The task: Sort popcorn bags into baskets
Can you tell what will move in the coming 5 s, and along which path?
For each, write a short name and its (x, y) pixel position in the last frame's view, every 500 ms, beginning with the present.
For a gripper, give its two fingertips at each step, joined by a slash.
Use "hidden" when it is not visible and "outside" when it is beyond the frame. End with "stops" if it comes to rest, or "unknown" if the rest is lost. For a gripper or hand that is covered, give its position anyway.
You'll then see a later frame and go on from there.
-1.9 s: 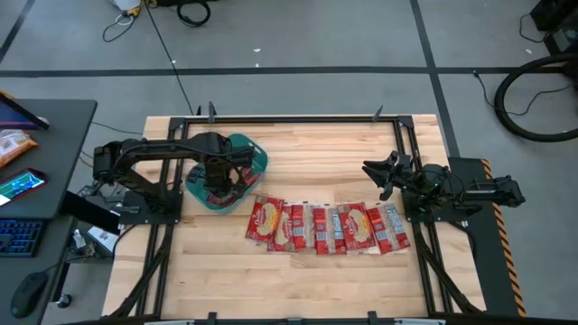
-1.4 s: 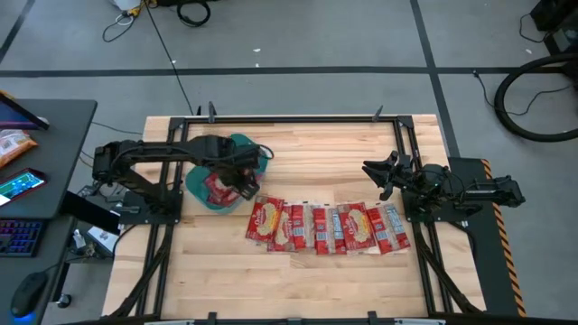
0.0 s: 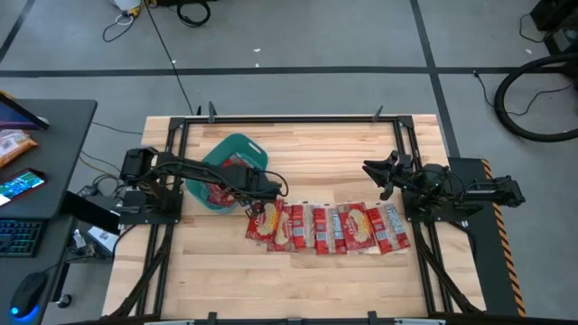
robot's left gripper: (243, 189)/(246, 194) (240, 190)/(240, 190) (225, 170)/(225, 171) (219, 168)/(222, 172) (256, 188)/(260, 197) (268, 215)/(270, 224) (263, 227)/(262, 236) (253, 218)/(251, 227) (240, 203)/(240, 213) (232, 197)/(233, 206) (229, 194)/(230, 204)
robot's right gripper: (362, 166)/(363, 162) (362, 166)/(363, 161) (362, 166)/(363, 161) (362, 166)/(363, 161) (362, 166)/(363, 161) (362, 165)/(363, 161) (362, 166)/(363, 161) (362, 166)/(363, 161) (362, 166)/(363, 161) (373, 153)/(373, 149) (383, 138)/(383, 136)

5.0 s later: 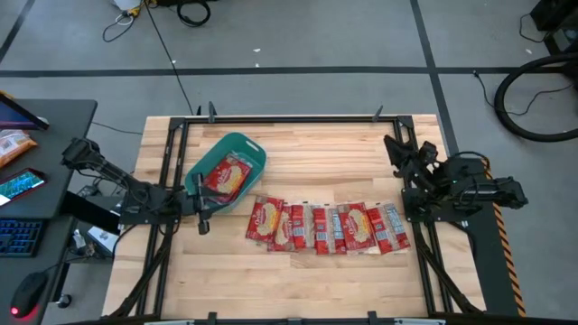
red popcorn bag with barcode: (305, 227) (305, 227) (305, 227) (305, 227) (305, 227) (305, 227) (305, 227) (302, 225) (300, 224) (291, 211) (270, 198)
robot's right gripper: (383, 138)/(383, 136) (355, 158)/(354, 155) (319, 174)/(320, 170) (289, 195)/(289, 188) (290, 200)/(291, 193) (302, 210)/(305, 196) (294, 225)/(295, 211) (296, 225)/(295, 217) (295, 220)/(295, 220) (286, 206)/(286, 206) (261, 195)/(261, 195)

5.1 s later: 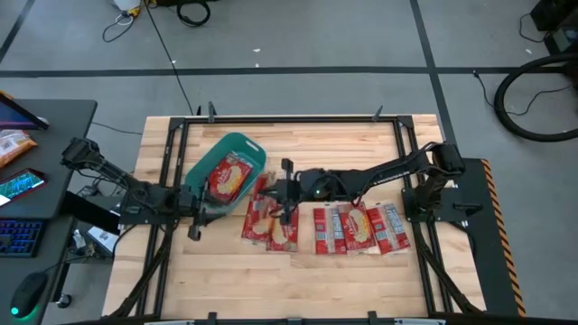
red popcorn bag with barcode: (266, 196) (247, 183) (234, 177) (221, 171) (227, 175) (231, 179) stops
robot's left gripper: (229, 205)/(228, 214) (221, 238)/(215, 246) (220, 243)/(213, 251) (220, 243)/(214, 252) (222, 241)/(216, 250) (226, 234)/(221, 243) (229, 228)/(225, 237) (230, 225)/(226, 234) (231, 222)/(228, 231) (238, 227)/(235, 236) (240, 227)/(238, 236)
robot's right gripper: (258, 191)/(258, 191) (244, 176)/(244, 176) (213, 168)/(213, 168) (215, 160)/(215, 159) (222, 167)/(224, 161) (243, 173)/(245, 166) (264, 191)/(265, 184) (284, 211)/(285, 204) (284, 215)/(283, 209) (285, 215)/(284, 208) (281, 218)/(278, 205)

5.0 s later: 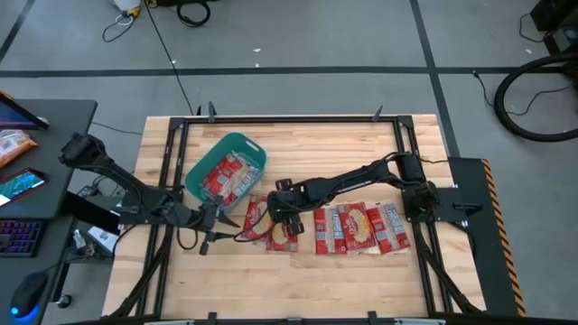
robot's left gripper: (240, 227)/(238, 236) (245, 242)/(242, 251) (245, 244)/(242, 252) (244, 245)/(241, 253) (244, 245)/(241, 253) (244, 245)/(241, 253) (245, 246)/(243, 255) (245, 246)/(242, 254) (243, 248)/(241, 257) stops
robot's right gripper: (281, 218)/(278, 205) (285, 209)/(282, 195) (284, 207)/(281, 193) (284, 208)/(281, 195) (285, 211)/(281, 198) (285, 211)/(281, 198) (285, 212)/(281, 198) (285, 215)/(281, 201) stops

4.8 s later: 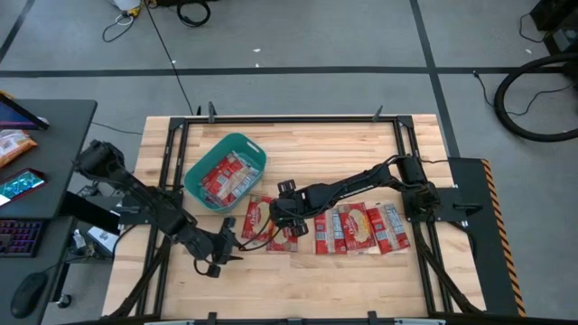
robot's left gripper: (246, 250)/(244, 259) (244, 251)/(242, 260) (241, 255)/(239, 264) (244, 260)/(242, 269) (252, 243)/(252, 252) (249, 243)/(249, 251) (249, 243)/(249, 251) (249, 249)/(248, 257) (239, 247)/(239, 256) (243, 237)/(243, 246) (243, 236)/(243, 245)
robot's right gripper: (286, 217)/(282, 203) (286, 219)/(282, 206) (281, 225)/(278, 211) (274, 229)/(270, 217) (274, 226)/(269, 215) (276, 222)/(270, 212) (274, 222)/(268, 214) (273, 219)/(272, 218) (273, 213)/(273, 213) (268, 235)/(266, 231) (266, 240)/(260, 227)

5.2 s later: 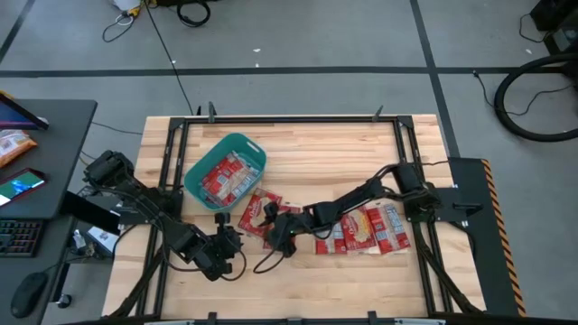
red popcorn bag: (259, 213) (259, 211) (262, 209) (266, 208) (266, 210) (267, 214) (269, 216) (263, 209) (249, 190) (235, 176) (226, 175)
robot's left gripper: (243, 235)/(243, 244) (242, 235)/(243, 244) (240, 239)/(240, 248) (242, 238)/(242, 248) (250, 224)/(251, 240) (252, 222)/(252, 231) (251, 228)/(251, 229) (244, 217)/(244, 217) (231, 202)/(231, 202) (215, 186)/(216, 187) (203, 179)/(205, 181)
robot's right gripper: (263, 241)/(258, 228) (265, 233)/(260, 222) (263, 225)/(263, 224) (264, 221)/(264, 221) (263, 222)/(263, 222) (260, 230)/(260, 230) (263, 230)/(261, 223) (292, 203)/(293, 192) stops

